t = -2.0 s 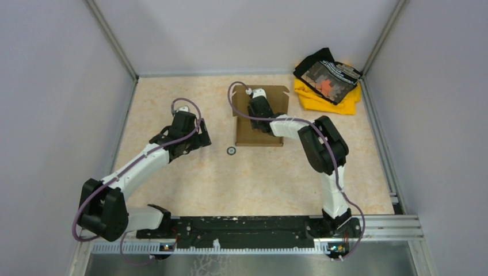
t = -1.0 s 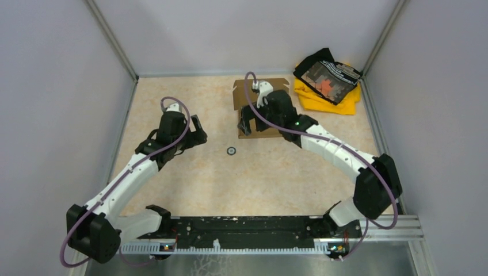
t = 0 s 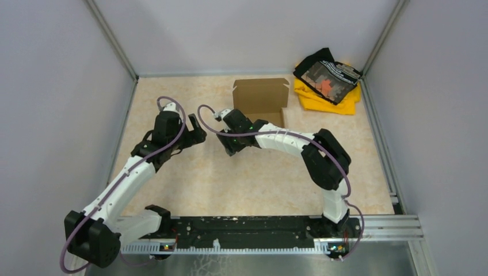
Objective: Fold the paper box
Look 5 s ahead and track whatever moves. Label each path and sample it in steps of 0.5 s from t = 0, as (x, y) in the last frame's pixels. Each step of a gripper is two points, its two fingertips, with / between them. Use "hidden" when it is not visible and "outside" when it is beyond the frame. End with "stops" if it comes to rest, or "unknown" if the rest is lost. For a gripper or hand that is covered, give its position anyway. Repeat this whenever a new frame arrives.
robot's left gripper: (185, 139)/(205, 133) (168, 137)/(186, 127) (164, 138)/(182, 127) stops

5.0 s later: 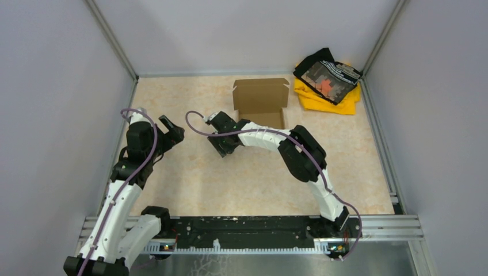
robot's left gripper: (164, 140)/(182, 129) (164, 140)/(182, 129) (164, 140)/(182, 129) (164, 140)/(182, 129) (164, 140)/(182, 129) (164, 140)/(181, 129) (164, 140)/(182, 129) (164, 140)/(182, 129) (155, 141)/(171, 127) (149, 122)/(165, 109) (150, 103)/(165, 91)

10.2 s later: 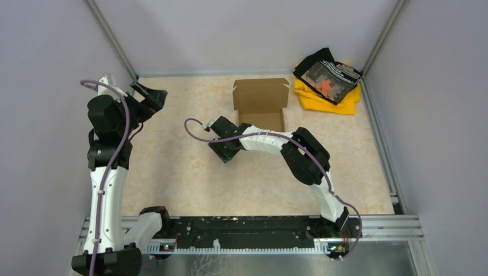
robot's right gripper: (224, 160)/(232, 152) (226, 158)/(231, 153) (226, 157)/(231, 153) (228, 154)/(232, 150) (225, 158)/(233, 150) (223, 161)/(230, 153) (223, 160)/(229, 153) (224, 159)/(229, 153) (224, 157)/(228, 152) (228, 152)/(233, 147) (227, 148)/(236, 139)

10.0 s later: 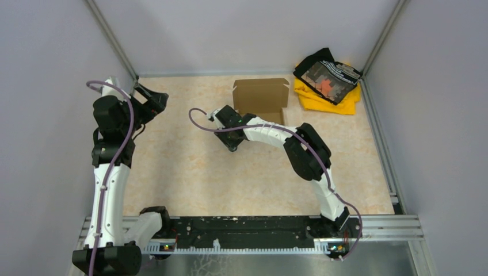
robot's left gripper: (150, 106)/(166, 95) (150, 106)/(166, 95) (150, 106)/(166, 95) (150, 106)/(166, 95) (150, 106)/(166, 95) (150, 106)/(166, 95) (150, 106)/(166, 94) (149, 107)/(165, 95) (144, 92)/(161, 82) (159, 69)/(174, 70) (182, 78)/(198, 82)

